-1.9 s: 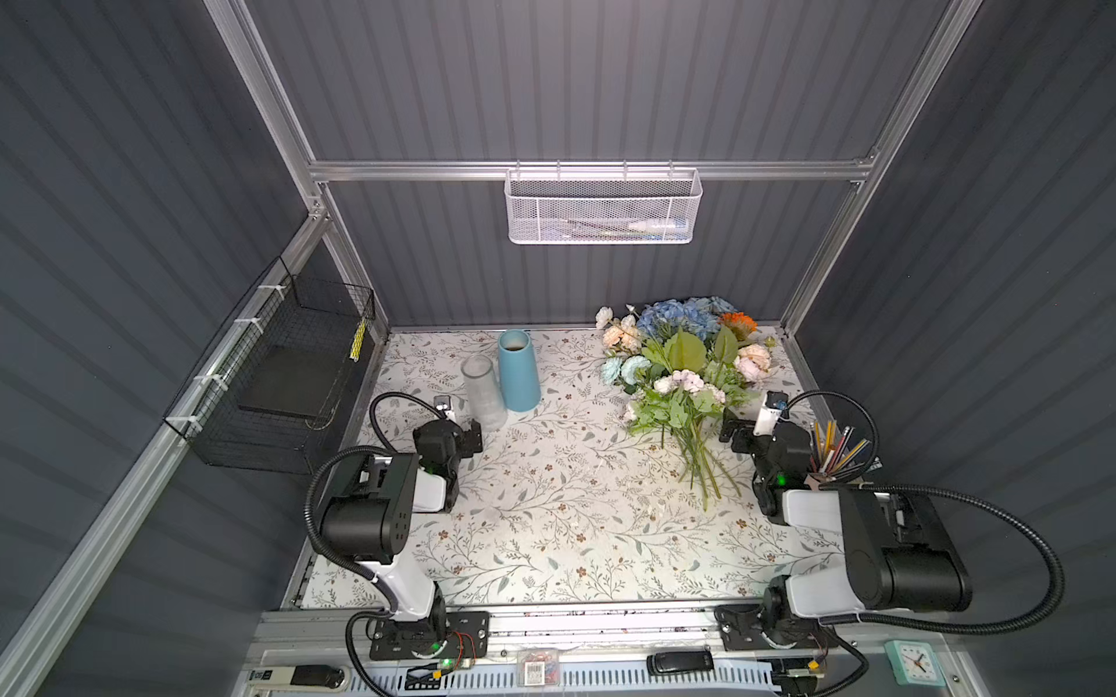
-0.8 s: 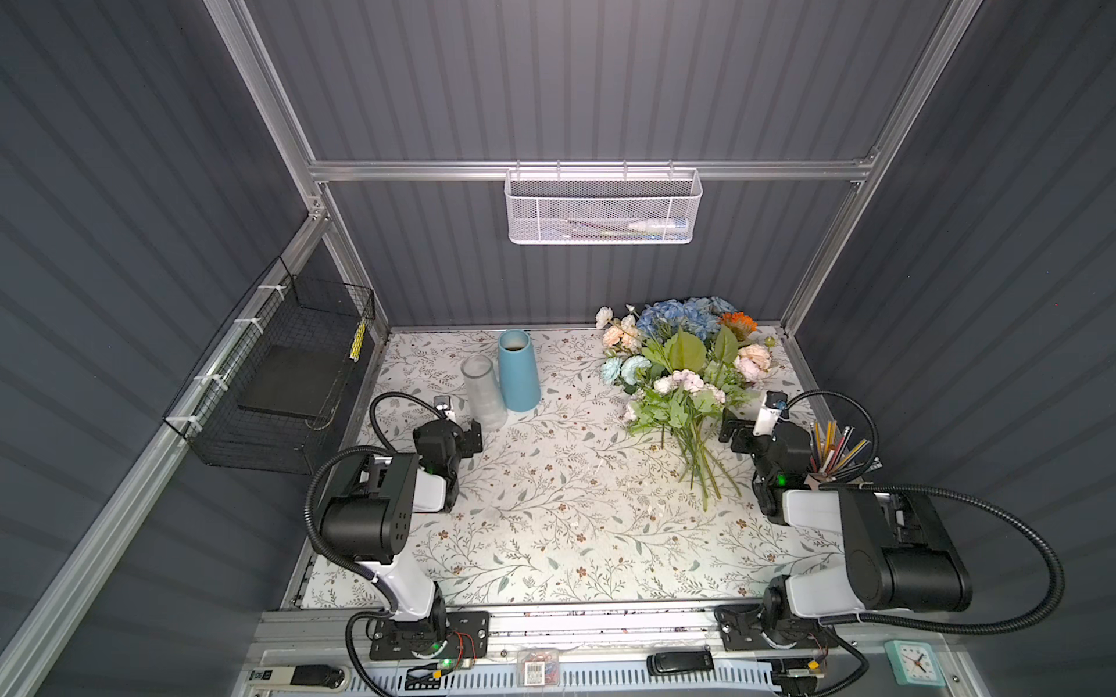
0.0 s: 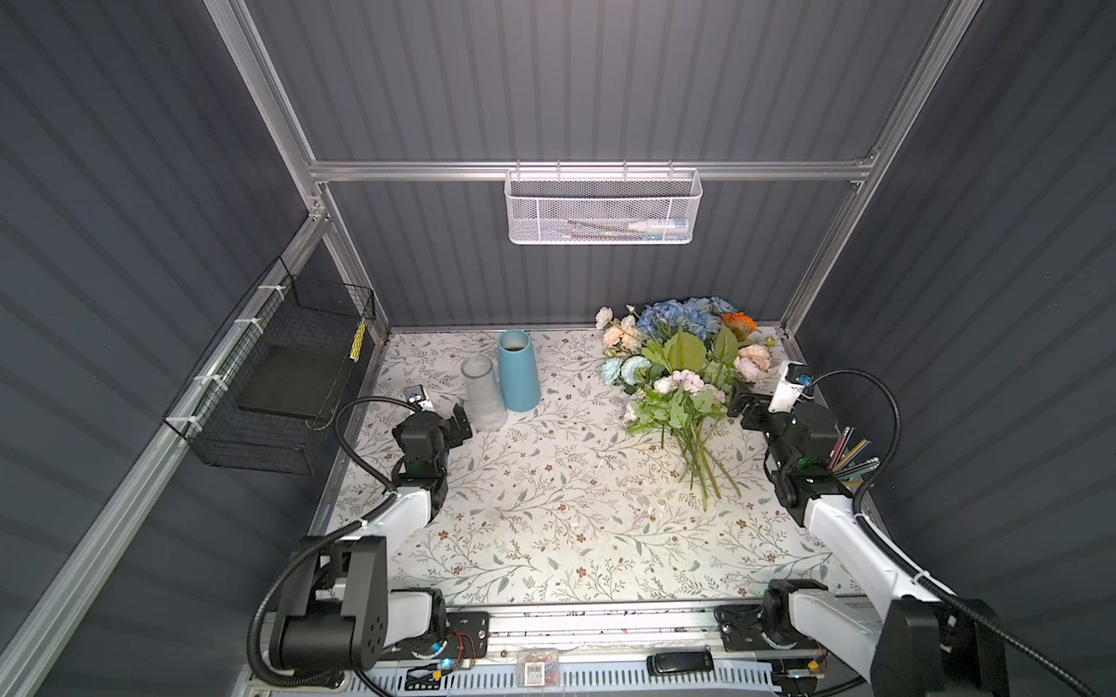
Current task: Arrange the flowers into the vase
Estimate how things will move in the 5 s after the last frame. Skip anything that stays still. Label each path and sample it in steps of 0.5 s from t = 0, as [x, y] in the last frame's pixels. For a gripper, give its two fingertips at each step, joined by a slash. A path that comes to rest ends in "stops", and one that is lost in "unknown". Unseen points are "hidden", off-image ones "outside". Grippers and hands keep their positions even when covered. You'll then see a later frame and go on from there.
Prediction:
clear glass vase: [483, 394] [483, 394] [483, 394] [483, 394] [483, 396] [496, 409] [579, 431] [607, 429] stops
robot's left gripper: [415, 419]/[458, 407] [459, 407]/[501, 403] [452, 388]/[495, 384] [460, 377]/[497, 374] [459, 381]/[490, 380] [472, 395]/[503, 392] [568, 418]/[599, 429] [597, 412]/[626, 425] [589, 404]/[632, 423] [555, 384]/[599, 397] [553, 383]/[597, 395]
robot's right gripper: [733, 380]/[778, 385] [660, 394]/[700, 389] [657, 398]/[696, 391] [659, 395]/[699, 390] [666, 387]/[707, 383] [677, 390]/[720, 390] [727, 401]/[755, 414] [737, 418]/[756, 430] [716, 424]/[728, 432] [703, 424]/[709, 429] [702, 424]/[703, 424]

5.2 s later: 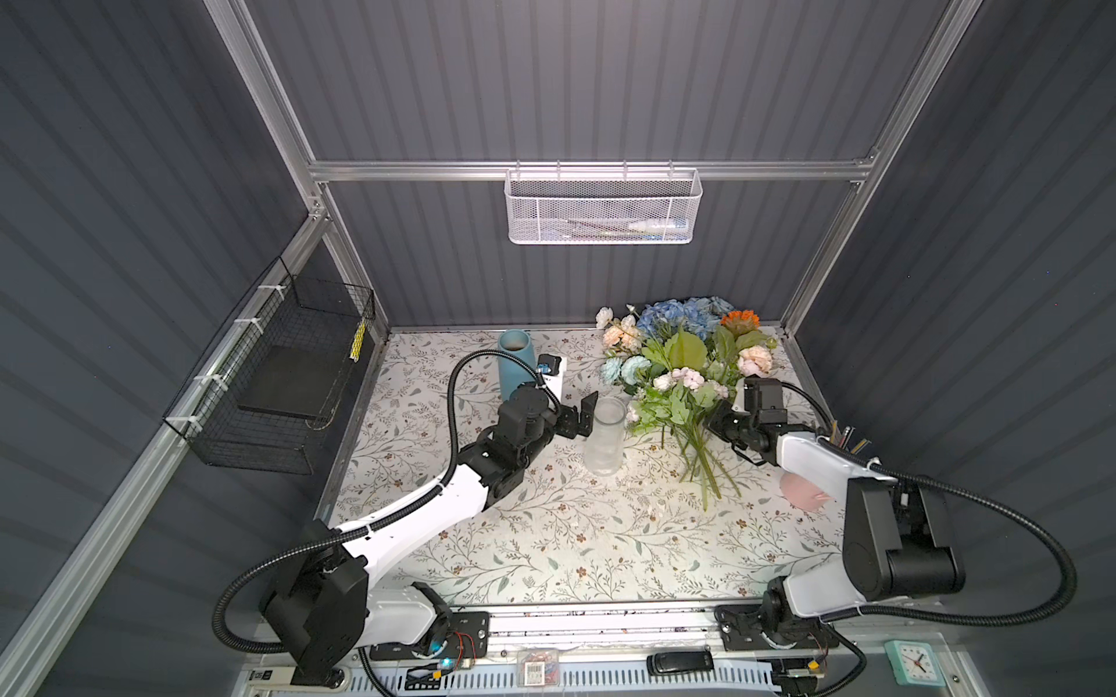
orange flower with leafy stem: [731, 350] [743, 354] [743, 357] [743, 357] [743, 357] [793, 310] [682, 190] [578, 190] [551, 204] [542, 206] [533, 210]
robot's left gripper: [551, 382]/[595, 394] [548, 377]/[593, 388] [542, 372]/[587, 381] [541, 373]/[586, 383] [541, 373]/[586, 382] [538, 372]/[583, 381] [521, 357]/[560, 360] [546, 351]/[572, 362] [568, 309]/[582, 319] [580, 305]/[581, 306] [559, 301]/[561, 302]
robot's right gripper: [708, 418]/[709, 418] [733, 423]/[734, 423] [746, 408]/[747, 408] [727, 418]/[745, 432] [719, 436]/[720, 437] [745, 397]/[745, 398] [681, 339]/[682, 339] [593, 335]/[594, 335] [578, 353]/[579, 352] [580, 355]/[581, 354] [588, 382]/[617, 347]

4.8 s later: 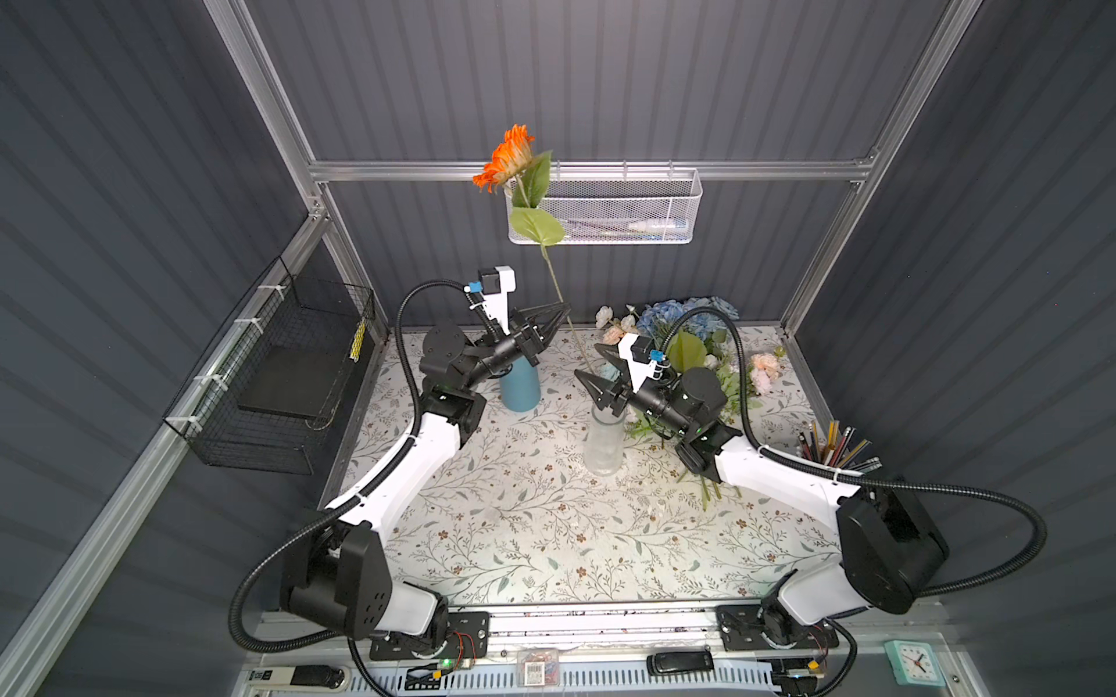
orange flower with leafy stem: [532, 206] [535, 216] [593, 272] [603, 298] [615, 319] stops
peach peony stem with bud: [755, 376] [755, 376] [755, 376] [755, 376] [755, 376] [755, 376] [755, 376] [759, 373] [783, 345] [798, 272] [717, 205]
robot's left gripper: [568, 304]/[569, 305] [568, 311]/[569, 312] [598, 355]/[599, 356] [598, 389]/[601, 391] [572, 376]/[608, 392] [552, 368]/[592, 378] [535, 377]/[573, 380] [535, 375]/[573, 379] [535, 374]/[573, 377] [524, 370]/[560, 370] [499, 371]/[530, 362]
robot's right gripper: [576, 372]/[595, 347] [621, 377]/[660, 349] [670, 378]/[715, 369] [681, 394]/[727, 392] [732, 401]/[761, 415] [727, 425]/[743, 439] [711, 431]/[720, 442] [717, 428]/[718, 429] [741, 419]/[742, 420] [756, 376]/[757, 377] [692, 350]/[693, 350]

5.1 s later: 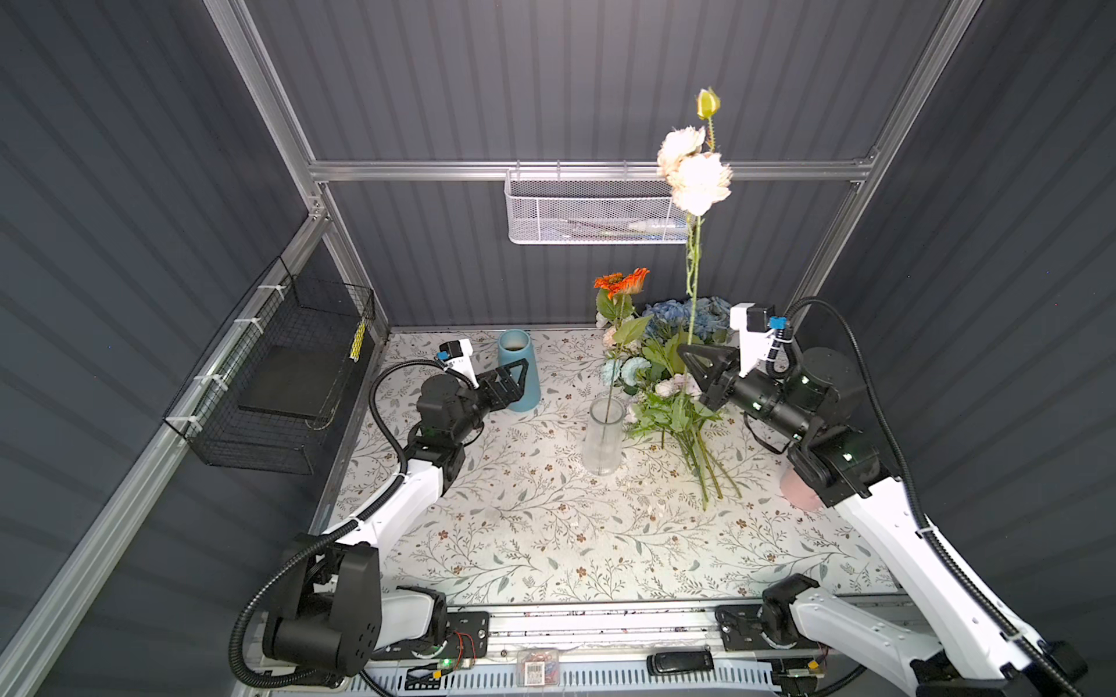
orange flower with leafy stem: [619, 319] [619, 319] [619, 319] [619, 319] [623, 324] [623, 324] [623, 324] [628, 326] [638, 328] stops
peach peony stem with bud: [696, 192] [586, 188] [558, 237] [570, 281] [579, 291] [575, 291] [572, 291] [586, 298] [603, 329] [594, 329] [584, 329]
robot's left gripper: [497, 372]/[526, 363] [495, 370]/[524, 361] [507, 373]/[534, 370] [541, 370]/[565, 376] [567, 346]/[582, 352] [582, 343]/[595, 351] [596, 350]/[598, 351] [606, 359]/[607, 359] [608, 386]/[610, 388] [586, 379]/[620, 396] [562, 373]/[602, 385]
robot's right gripper: [678, 347]/[679, 346] [603, 337]/[605, 335] [586, 356]/[587, 354] [600, 391]/[601, 389] [603, 402]/[605, 401] [600, 401]/[601, 400] [599, 402]/[600, 400] [597, 408]/[619, 389] [656, 388]/[689, 379] [682, 418]/[702, 419] [682, 453]/[691, 453]

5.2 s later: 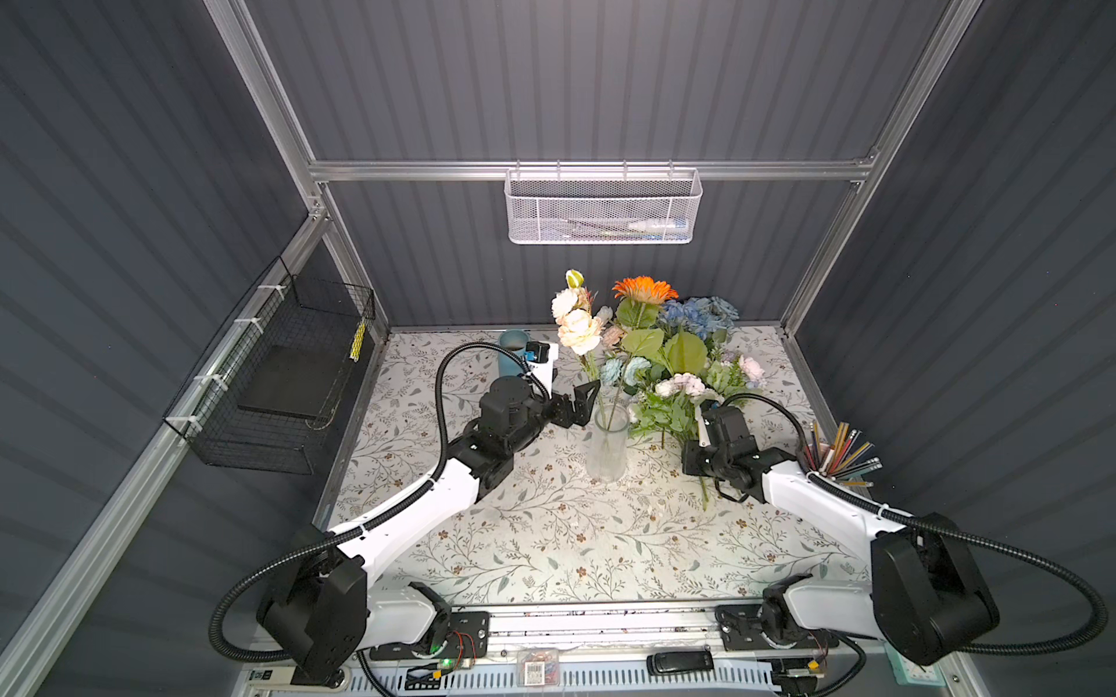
pale pink and lilac flower bunch: [678, 404] [678, 404] [678, 404] [679, 403] [689, 393] [711, 364] [732, 324] [687, 299] [588, 314] [570, 343] [583, 359]
robot's left gripper: [559, 372]/[599, 384] [559, 373]/[599, 385] [558, 373]/[599, 384] [557, 373]/[598, 384] [555, 372]/[596, 383] [552, 371]/[594, 381] [544, 368]/[584, 375] [535, 380]/[573, 385] [535, 385]/[572, 392] [555, 393]/[586, 409] [571, 395]/[599, 413]
robot's right gripper: [683, 454]/[692, 455] [683, 456]/[696, 457] [681, 452]/[693, 453] [683, 452]/[688, 452] [685, 438]/[688, 438] [703, 412]/[705, 413] [724, 378]/[726, 378] [681, 353]/[683, 352] [599, 371]/[600, 369] [589, 382]/[590, 379] [597, 400]/[599, 398]

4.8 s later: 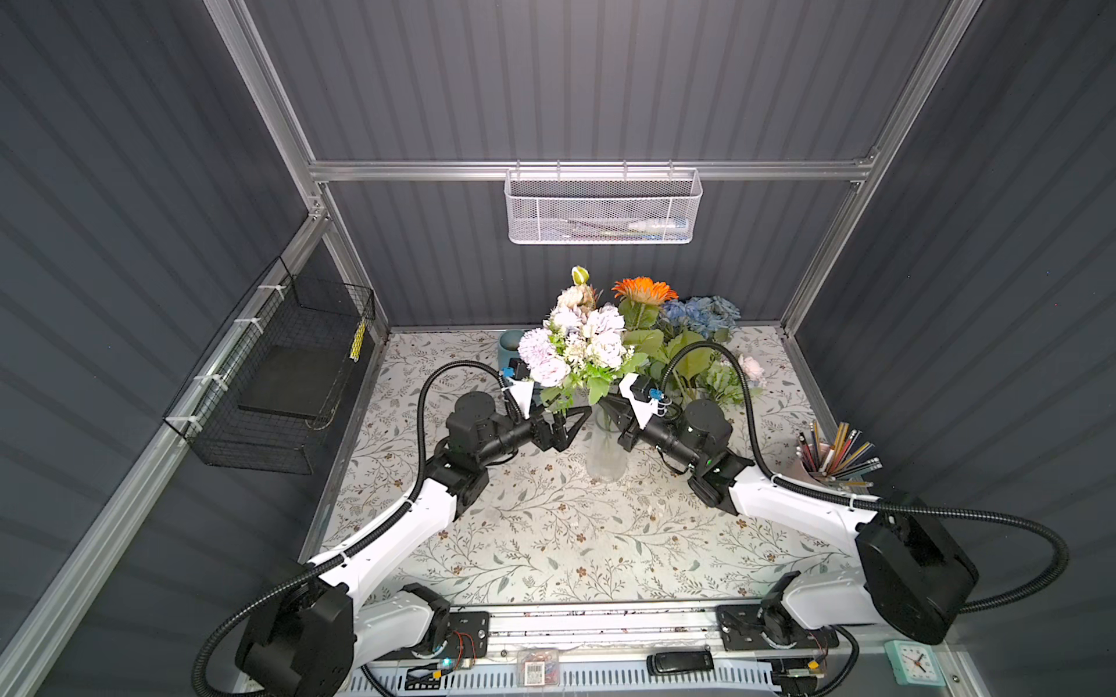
orange flower with leafy stem: [640, 329] [643, 331] [645, 331] [654, 336] [663, 340] [668, 343] stops
pale pink and lilac flower bunch: [581, 357] [586, 362] [582, 364] [581, 399] [584, 397] stops
robot's left gripper: [562, 393]/[591, 411] [576, 395]/[603, 412] [559, 428]/[590, 441] [540, 435]/[575, 443] [542, 423]/[578, 431] [547, 415]/[583, 425] [537, 418]/[575, 426] [522, 420]/[562, 421] [508, 423]/[547, 419] stops
robot's right gripper: [596, 397]/[597, 395] [597, 405]/[599, 403] [601, 409]/[603, 407] [603, 417]/[611, 409] [606, 422]/[617, 410] [597, 425]/[611, 410] [628, 426]/[646, 411] [667, 441]/[686, 433] [680, 415]/[697, 414] [696, 398]/[709, 400] [692, 409]/[703, 412]

